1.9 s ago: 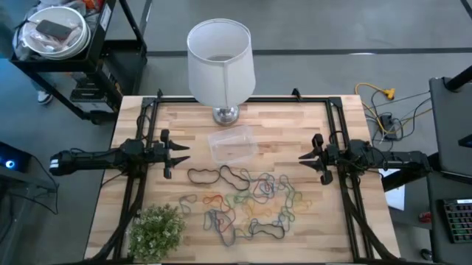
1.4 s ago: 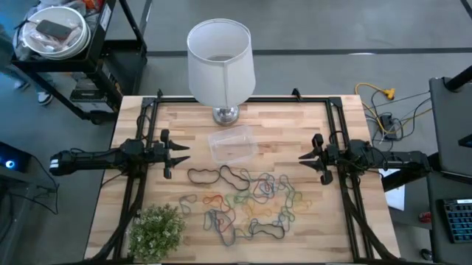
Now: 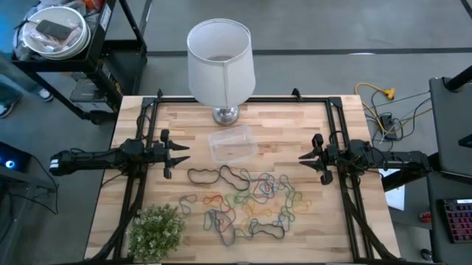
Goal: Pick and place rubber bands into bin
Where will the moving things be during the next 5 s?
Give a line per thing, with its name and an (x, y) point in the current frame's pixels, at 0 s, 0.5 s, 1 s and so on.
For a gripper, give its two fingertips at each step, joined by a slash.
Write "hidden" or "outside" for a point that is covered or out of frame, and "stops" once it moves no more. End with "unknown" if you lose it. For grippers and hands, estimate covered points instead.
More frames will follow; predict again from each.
robot's left gripper: (190, 150)/(190, 157) (190, 150)/(190, 157) (189, 146)/(189, 153) (186, 142)/(187, 150) (186, 142)/(187, 149) (187, 140)/(188, 148) (192, 145)/(192, 153) (214, 155)/(213, 163) (217, 165)/(216, 173) (215, 168)/(214, 175) (203, 174)/(204, 180)
robot's right gripper: (299, 162)/(298, 159) (299, 162)/(298, 159) (299, 162)/(299, 159) (305, 156)/(304, 153) (304, 158)/(303, 154) (300, 166)/(299, 163) (303, 172)/(302, 168) stops

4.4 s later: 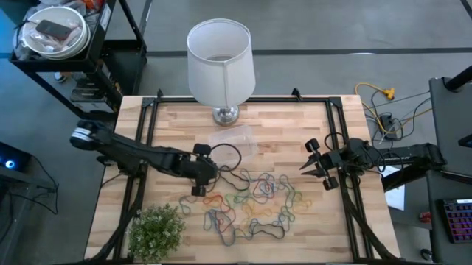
thin black rubber band: (204, 176) (204, 176) (204, 176) (204, 176) (204, 176) (203, 176) (202, 176) hidden (213, 165) (221, 155) (227, 149)
robot's left gripper: (215, 168)/(214, 175) (206, 171)/(206, 178) (201, 176)/(202, 183) (201, 178)/(201, 185) (200, 181)/(200, 183) (198, 182)/(198, 182) (198, 177)/(198, 177) (206, 166)/(206, 166) (220, 156)/(220, 156) (227, 136)/(227, 136) (229, 132)/(229, 132)

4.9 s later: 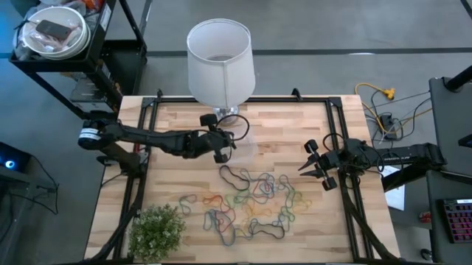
robot's left gripper: (229, 132)/(229, 132) (229, 132)/(230, 134) (228, 131)/(229, 138) (225, 158)/(226, 165) (212, 176)/(212, 183) (209, 182)/(209, 190) stops
robot's right gripper: (299, 174)/(298, 171) (299, 174)/(298, 171) (299, 175)/(297, 172) (298, 185)/(296, 182) (277, 190)/(276, 187) (257, 203)/(255, 200) (245, 198)/(244, 195) (245, 191)/(244, 188) (245, 190)/(245, 187) stops

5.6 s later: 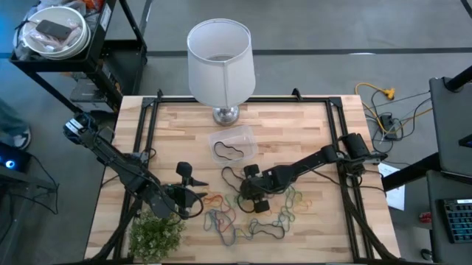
wide black rubber band: (235, 180) (235, 180) (235, 180) (235, 180) (235, 180) (235, 180) (239, 180) (237, 167) (238, 154) (237, 145) (237, 146)
robot's right gripper: (247, 194)/(246, 190) (247, 194)/(247, 191) (247, 194)/(246, 191) (246, 194)/(245, 191) (246, 192)/(246, 192) (243, 190)/(243, 190) (243, 183)/(243, 183) (242, 165)/(242, 165) (239, 146)/(239, 146) (239, 147)/(239, 143) (254, 176)/(252, 169)

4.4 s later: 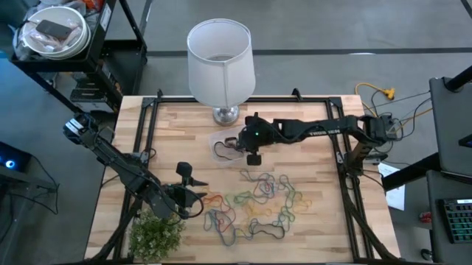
blue rubber band: (223, 227) (223, 227) (223, 227) (223, 227) (223, 227) (223, 227) (223, 227) (223, 227) (223, 227) (224, 227) (227, 217)
robot's left gripper: (207, 184)/(207, 192) (207, 184)/(207, 192) (207, 186)/(206, 194) (214, 207)/(212, 214) (227, 206)/(224, 212) (229, 214)/(225, 220) (228, 213)/(225, 217) (226, 214)/(224, 217) (226, 213)/(224, 216) (226, 212)/(226, 213) (229, 205)/(229, 205)
robot's right gripper: (239, 146)/(239, 143) (251, 169)/(250, 163) (262, 217)/(260, 211) (265, 226)/(263, 221) stops

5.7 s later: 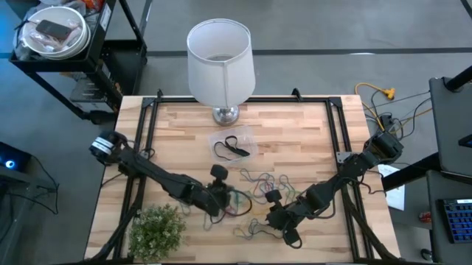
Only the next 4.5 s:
blue rubber band: (231, 203) (234, 188) (239, 158) (236, 142) (237, 147) (236, 147) (230, 151) stops
robot's left gripper: (233, 186)/(233, 187) (235, 173)/(235, 173) (238, 143)/(238, 143) (233, 131)/(233, 131) (234, 134)/(235, 137) (231, 133)/(233, 140) (231, 134)/(232, 141) (228, 156)/(228, 164) (222, 183)/(221, 191) (220, 187)/(219, 195)

